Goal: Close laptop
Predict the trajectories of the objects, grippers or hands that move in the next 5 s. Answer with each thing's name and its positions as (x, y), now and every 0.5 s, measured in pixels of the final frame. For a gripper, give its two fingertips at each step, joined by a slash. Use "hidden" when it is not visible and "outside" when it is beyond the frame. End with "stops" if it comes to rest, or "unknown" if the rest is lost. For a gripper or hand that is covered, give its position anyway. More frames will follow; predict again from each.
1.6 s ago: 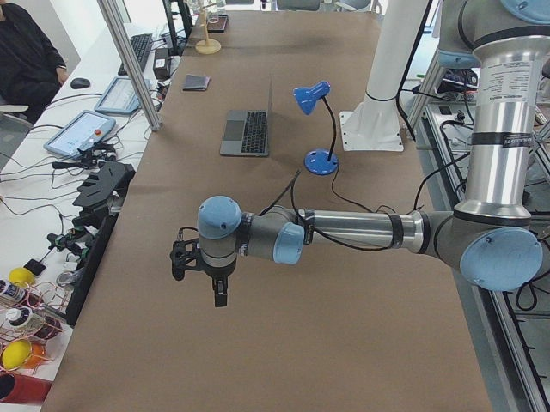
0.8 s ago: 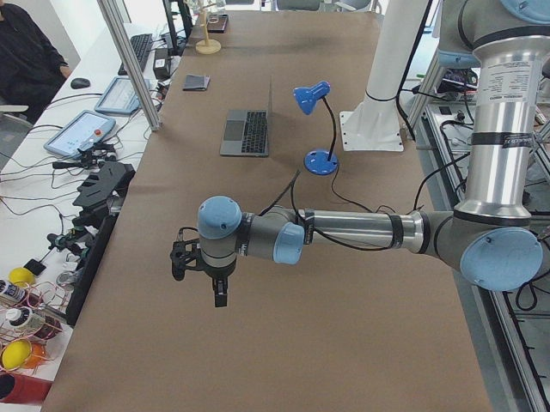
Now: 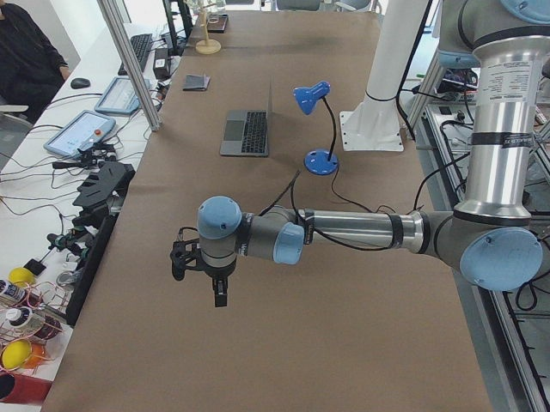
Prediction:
left gripper: (221, 306)/(221, 304) (213, 287)/(213, 284) (204, 268)/(205, 265) (200, 244)/(201, 242) (217, 202)/(218, 200) (233, 160)/(234, 158) (251, 142)/(252, 140) (266, 130)/(267, 128) stops
right gripper: outside outside outside (242, 24)/(242, 23) (252, 36)/(252, 34) (261, 48)/(261, 46) (278, 56)/(278, 55) (292, 64)/(292, 62) (296, 69)/(296, 68) (297, 74)/(297, 72) (287, 76)/(287, 74)

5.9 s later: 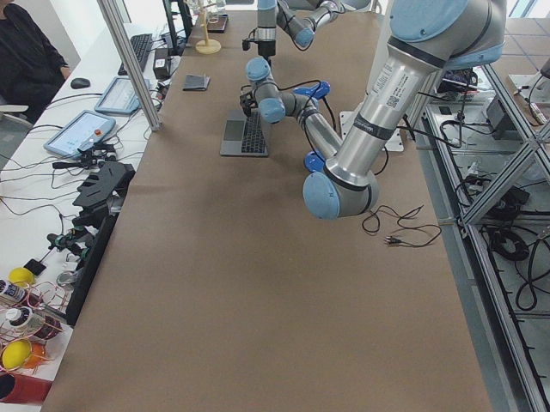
left gripper: (266, 124)/(266, 122) (253, 128)/(254, 126) (241, 133)/(241, 131) (235, 138)/(236, 137) (232, 144)/(233, 142) (232, 145)/(233, 143) (229, 144)/(230, 143) (221, 142)/(222, 140) (212, 154)/(212, 152) (200, 191)/(201, 189) (196, 225)/(197, 222)
right gripper: (267, 78)/(267, 76) (257, 85)/(257, 83) (247, 92)/(247, 90) (241, 99)/(241, 97) (236, 107)/(236, 105) (238, 110)/(238, 108) (237, 104)/(237, 102) (233, 82)/(233, 80) (233, 60)/(233, 58) (244, 37)/(244, 35) (250, 23)/(250, 21)

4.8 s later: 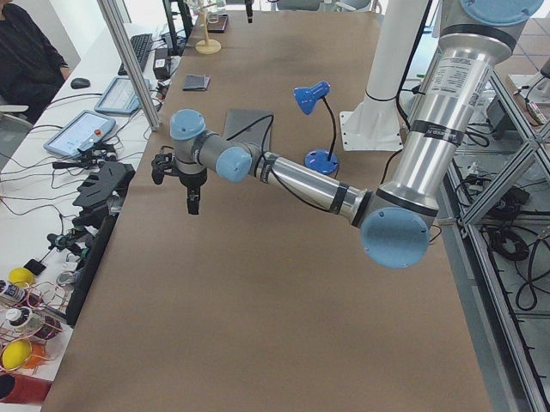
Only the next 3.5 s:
left gripper: (193, 215)/(194, 212) (201, 241)/(201, 239) (208, 268)/(209, 265) (216, 295)/(216, 292) (216, 299)/(216, 296) stops

